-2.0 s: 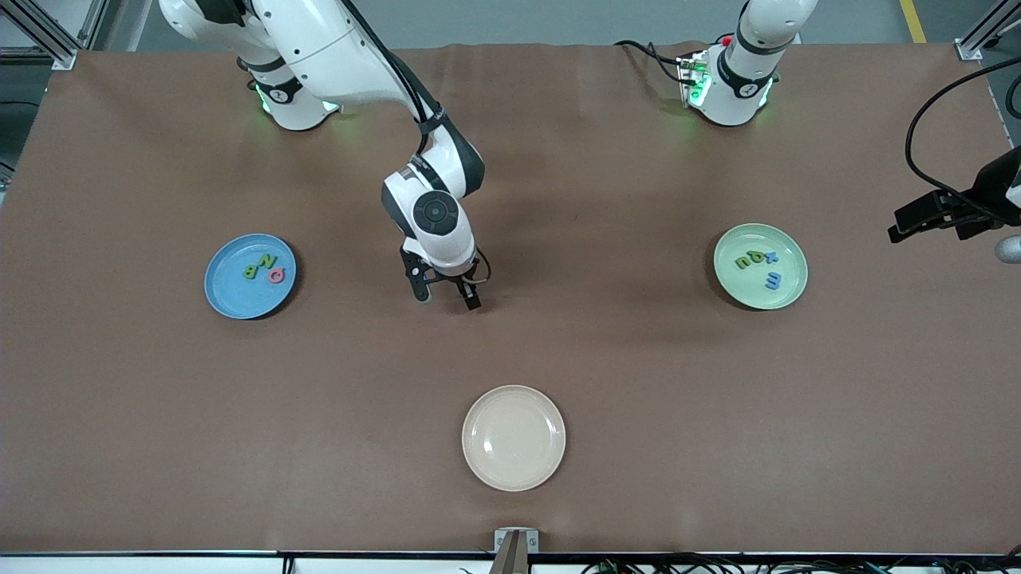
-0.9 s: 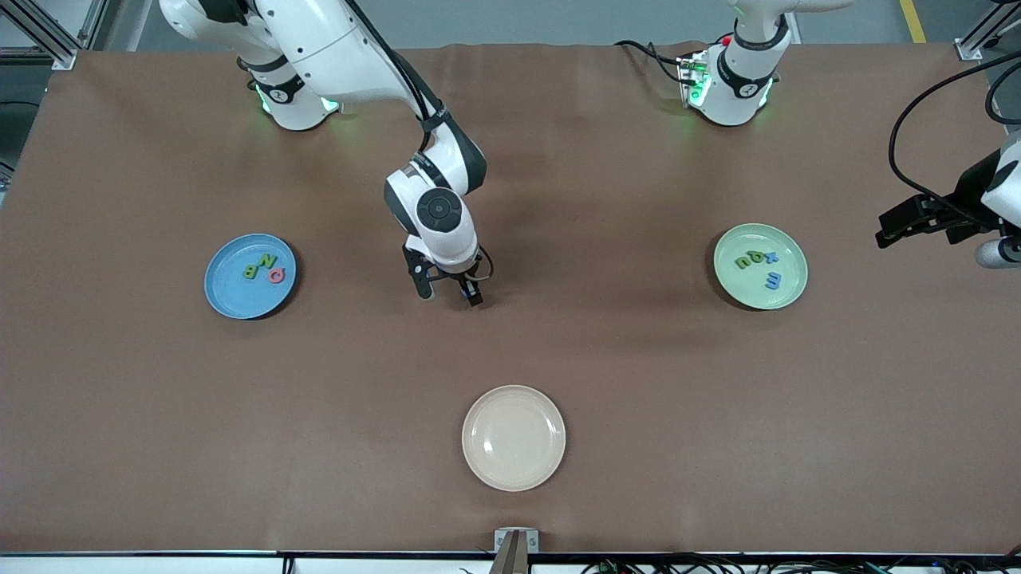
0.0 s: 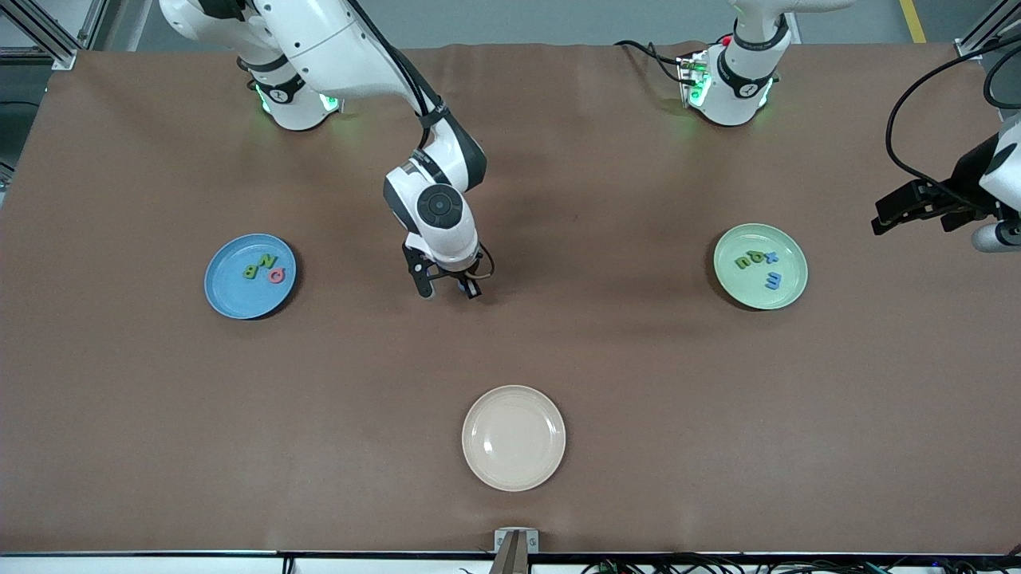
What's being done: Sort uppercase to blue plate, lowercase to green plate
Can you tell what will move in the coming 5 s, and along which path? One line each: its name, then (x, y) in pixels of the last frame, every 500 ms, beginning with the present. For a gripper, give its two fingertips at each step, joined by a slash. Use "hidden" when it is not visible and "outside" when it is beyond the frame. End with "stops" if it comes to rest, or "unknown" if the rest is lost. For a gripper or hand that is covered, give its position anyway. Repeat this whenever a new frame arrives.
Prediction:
robot's right gripper: (467, 276)/(472, 288) (453, 272)/(458, 284) (398, 271)/(406, 283) (332, 264)/(341, 276) (292, 263)/(301, 274) (272, 260)/(282, 271) (257, 259)/(267, 270) (259, 255)/(271, 268) (259, 253)/(273, 269) (253, 249)/(277, 273) (241, 241)/(273, 267)

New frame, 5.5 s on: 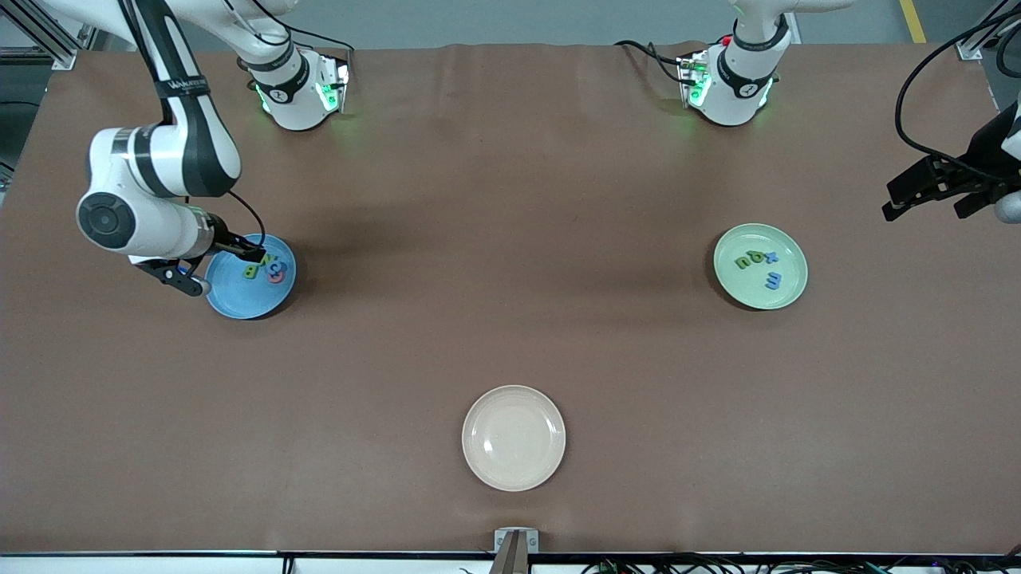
robot's right gripper: (220, 228)/(259, 250) (192, 225)/(239, 237) (162, 222)/(215, 228) (148, 217)/(202, 223) (140, 220)/(195, 225) (139, 221)/(194, 226) (137, 229)/(192, 234) (134, 232)/(190, 238) (135, 231)/(190, 236) (131, 230)/(188, 236) (115, 231)/(173, 236)

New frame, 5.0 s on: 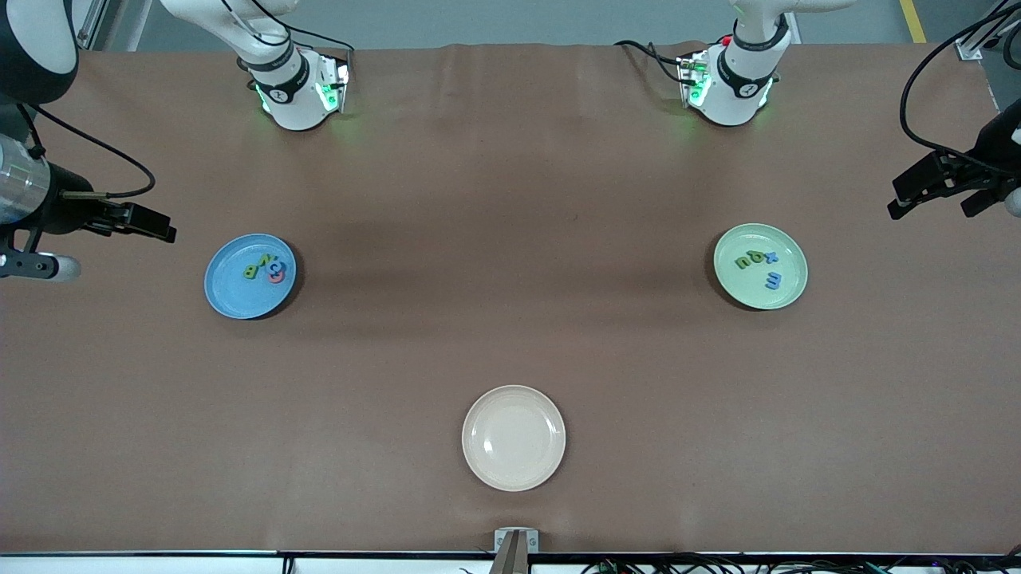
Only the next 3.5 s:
robot's right gripper: (115, 231)/(173, 236) (80, 232)/(143, 241) (71, 235)/(134, 244) (72, 233)/(133, 242) (72, 229)/(134, 235) (61, 205)/(125, 209) (60, 185)/(124, 189) (63, 175)/(127, 178)

